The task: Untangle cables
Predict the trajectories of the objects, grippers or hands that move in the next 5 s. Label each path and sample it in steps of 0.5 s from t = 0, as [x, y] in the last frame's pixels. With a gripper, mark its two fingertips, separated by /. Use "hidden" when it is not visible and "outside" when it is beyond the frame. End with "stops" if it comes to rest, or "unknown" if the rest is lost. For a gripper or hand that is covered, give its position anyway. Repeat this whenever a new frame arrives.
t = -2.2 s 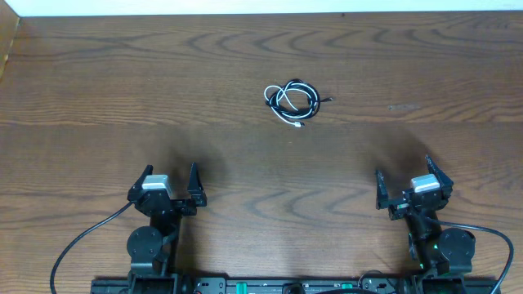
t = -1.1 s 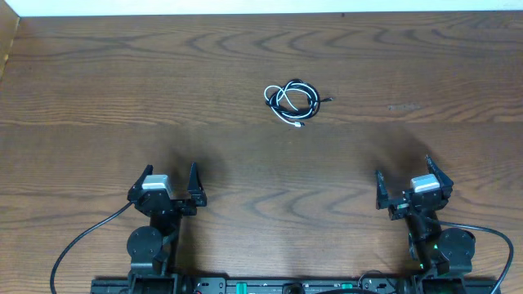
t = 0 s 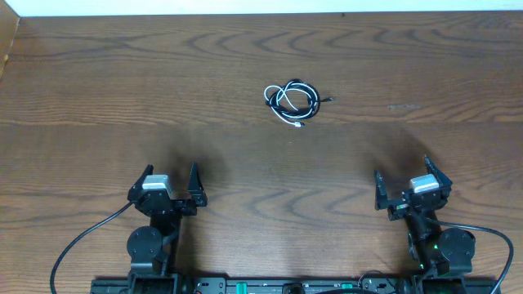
black cable: [296, 100] [296, 100] [296, 100] [296, 100] [296, 100] [296, 100] [295, 101] [292, 108] [289, 121] [289, 129] [289, 129]
white cable: [290, 103] [290, 103] [290, 103] [290, 103] [290, 103] [290, 103] [291, 104] [289, 111] [286, 124] [286, 131] [286, 131]
robot's left gripper: [153, 168]/[194, 165] [167, 168]/[207, 170] [175, 144]/[215, 147] [196, 114]/[236, 119] [214, 94]/[251, 99] [251, 95]/[277, 87] [282, 107]/[298, 99] [285, 118]/[297, 111] [280, 138]/[292, 135] [270, 134]/[284, 133] [265, 138]/[277, 129]
robot's right gripper: [376, 170]/[422, 159] [376, 171]/[420, 161] [379, 165]/[425, 153] [374, 131]/[418, 119] [361, 93]/[399, 83] [359, 95]/[392, 86] [363, 99]/[388, 93] [365, 100]/[389, 95] [364, 101]/[389, 96] [359, 105]/[383, 101] [355, 107]/[381, 102]

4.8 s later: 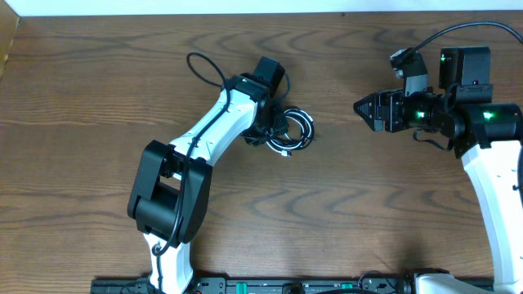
black cable: [289, 129] [289, 129] [287, 132] [280, 138] [277, 140] [277, 140] [279, 136] [283, 128] [288, 120] [300, 107] [299, 84]
white cable: [286, 131] [286, 131] [284, 135] [278, 141] [275, 142] [275, 142] [276, 138] [281, 129] [285, 119] [297, 100] [297, 80]
robot's left gripper: [266, 139]/[279, 133] [271, 134]/[282, 124] [276, 141]/[284, 133] [272, 149]/[277, 144] [258, 143]/[264, 138] [259, 155]/[268, 148] [262, 161]/[268, 156] [265, 153]/[267, 152] [270, 122]/[271, 121] [291, 102]/[292, 101] [305, 69]/[305, 68]
robot's right gripper: [356, 106]/[381, 101] [355, 107]/[381, 102] [355, 109]/[381, 104] [356, 109]/[382, 105] [356, 109]/[383, 105] [357, 110]/[385, 105] [358, 110]/[385, 106] [357, 110]/[385, 106] [330, 107]/[353, 106] [308, 111]/[328, 116] [307, 118]/[326, 126]

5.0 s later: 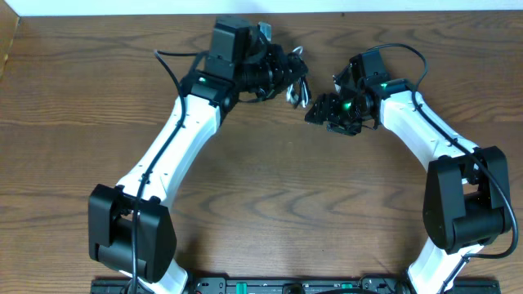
black cable: [299, 84] [299, 95] [299, 107] [299, 112] [299, 111] [300, 108] [311, 111] [325, 119] [324, 124] [314, 120] [304, 125]
white cable: [297, 80] [296, 91] [296, 101] [296, 107] [297, 106] [297, 104] [308, 106] [322, 115] [323, 120] [315, 117] [309, 121]
robot's left gripper: [305, 69]/[305, 68] [300, 85]/[301, 84] [298, 96]/[299, 95] [300, 97]/[301, 96] [301, 98]/[302, 97] [301, 98]/[302, 97] [295, 101]/[296, 100] [290, 106]/[291, 105] [287, 108]/[288, 107] [285, 108]/[286, 107] [281, 109]/[289, 105]
robot's right gripper: [307, 118]/[326, 126] [312, 125]/[331, 129] [321, 112]/[335, 103] [305, 112]/[312, 104] [300, 114]/[301, 111] [300, 109]/[300, 109] [311, 109]/[311, 109] [317, 114]/[317, 114] [312, 108]/[312, 108] [303, 103]/[303, 103] [322, 99]/[322, 99]

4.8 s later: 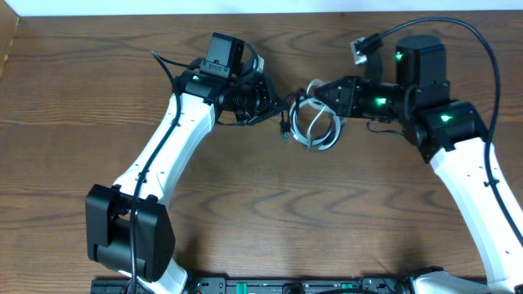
black cable: [312, 121] [292, 131] [292, 130] [292, 130] [292, 130] [292, 130] [292, 130] [292, 129] [297, 121] [302, 113] [315, 114]
white cable: [316, 118] [297, 124] [297, 124] [297, 124] [297, 124] [297, 124] [297, 124] [298, 124] [303, 115] [307, 106] [320, 108]
robot's left gripper: [284, 108]/[286, 106] [277, 113]/[285, 108] [264, 114]/[277, 110] [271, 113]/[283, 110] [277, 117]/[290, 115] [269, 112]/[282, 112] [269, 109]/[280, 109] [274, 113]/[284, 113] [277, 117]/[278, 117] [294, 102]/[295, 102] [302, 98]/[303, 98]
robot's right gripper: [317, 93]/[317, 93] [333, 103]/[333, 103] [348, 99]/[357, 102] [352, 101]/[365, 104] [356, 104]/[371, 108] [356, 105]/[371, 109] [356, 106]/[371, 110] [356, 106]/[371, 111] [356, 107]/[371, 111] [350, 104]/[365, 108] [336, 111]/[349, 115]

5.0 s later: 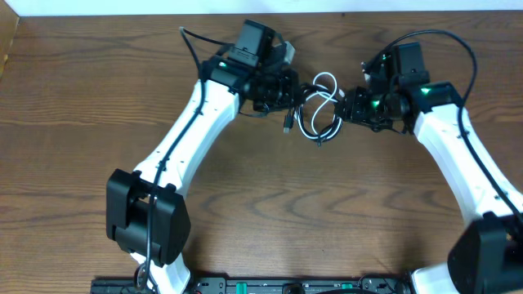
black cable: [315, 114] [323, 109] [335, 134] [335, 134] [335, 134] [336, 134] [335, 133] [332, 129] [331, 121] [326, 122] [322, 128]
white cable: [320, 108] [330, 101] [338, 128] [338, 128] [338, 128] [338, 128] [337, 127] [335, 122] [333, 114] [328, 115] [325, 122]
robot's left gripper: [302, 98]/[303, 98] [319, 91]/[320, 91] [295, 71]/[296, 71] [300, 104]/[308, 101] [299, 127]/[315, 120] [309, 137]/[319, 132] [310, 133]/[312, 133] [308, 133]/[310, 132] [317, 111]/[318, 110] [309, 105]/[310, 104] [278, 85]/[279, 84]
robot's right gripper: [336, 111]/[349, 115] [330, 117]/[342, 121] [361, 119]/[374, 124] [363, 123]/[377, 128] [363, 124]/[377, 129] [363, 124]/[377, 129] [363, 124]/[377, 129] [363, 123]/[377, 128] [342, 118]/[357, 122] [335, 130]/[347, 135] [344, 133]/[356, 138]

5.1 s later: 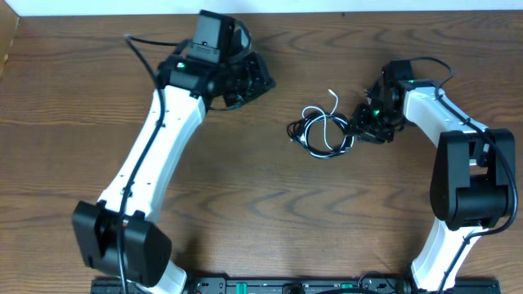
black cable: [322, 134] [323, 134] [323, 135] [321, 134] [317, 132] [322, 127] [296, 127] [294, 128] [300, 129] stops
white cable: [326, 128] [328, 129] [327, 130] [324, 129] [320, 129] [324, 130] [304, 119] [302, 123] [305, 123] [304, 127] [306, 128]
robot's left gripper: [272, 86]/[273, 85] [286, 112]/[293, 110] [278, 136]/[291, 133] [286, 137]/[287, 137] [303, 109]/[304, 109] [311, 112]/[312, 112] [314, 110]/[315, 109] stops
robot's right gripper: [346, 133]/[358, 138] [347, 130]/[360, 135] [355, 116]/[372, 121] [356, 117]/[374, 122] [336, 107]/[352, 110] [321, 105]/[335, 102] [324, 102]/[324, 102] [317, 103]/[325, 101] [322, 100]/[329, 97] [321, 110]/[326, 107] [319, 109]/[323, 103]

